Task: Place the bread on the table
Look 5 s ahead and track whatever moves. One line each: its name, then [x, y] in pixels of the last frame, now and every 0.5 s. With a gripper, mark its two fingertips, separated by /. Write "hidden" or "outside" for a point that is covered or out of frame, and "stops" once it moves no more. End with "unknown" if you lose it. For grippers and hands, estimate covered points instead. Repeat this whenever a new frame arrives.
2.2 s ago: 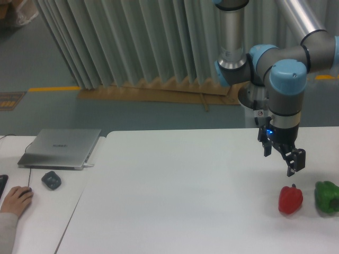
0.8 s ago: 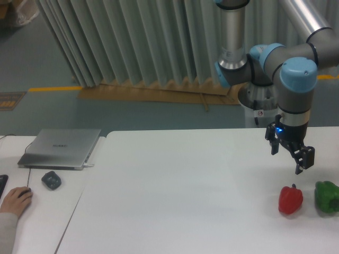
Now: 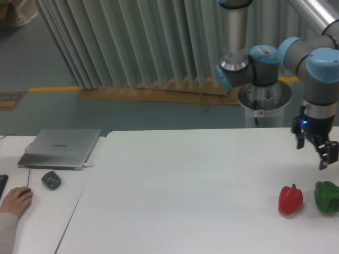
gripper: [323, 166]/[302, 147] outside/[334, 141] outside outside outside outside outside outside outside outside outside

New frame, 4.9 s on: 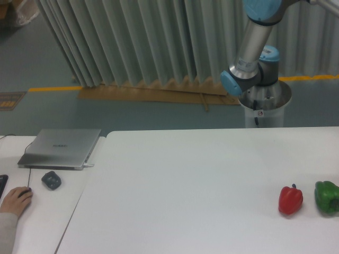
triangular bread slice: hidden hidden hidden hidden [323, 158] [294, 158] [290, 157] [286, 156] [294, 177] [293, 178] [292, 179]
red bell pepper: [290, 200] [290, 200] [290, 200] [290, 200] [290, 200] [290, 200] [290, 200] [290, 200] [290, 202] [290, 206] [290, 210]
gripper: outside outside outside outside [334, 155]/[327, 149] [298, 154]/[292, 148] [292, 150]/[287, 144] [293, 152]/[286, 143] [300, 157]/[283, 137] [304, 157]/[286, 136] [318, 161]/[298, 142]

